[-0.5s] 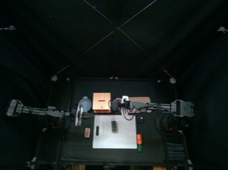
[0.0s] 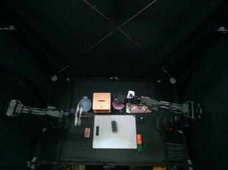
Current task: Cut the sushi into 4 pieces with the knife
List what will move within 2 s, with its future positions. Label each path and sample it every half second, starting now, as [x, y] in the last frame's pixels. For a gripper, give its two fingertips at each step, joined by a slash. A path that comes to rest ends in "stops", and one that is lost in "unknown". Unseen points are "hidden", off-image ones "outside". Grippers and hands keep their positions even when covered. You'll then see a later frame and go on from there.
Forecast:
red knife: [119, 104] [121, 106] [115, 112] [113, 114] [113, 116]
left gripper: [94, 115]/[94, 116] [94, 109]/[94, 116] [100, 111]/[100, 120] [104, 112]/[104, 120] [107, 114]/[107, 119]
right gripper: [121, 102]/[121, 104] [126, 105]/[126, 106] [125, 111]/[125, 112] [124, 113]/[124, 115] [123, 115]/[123, 116]

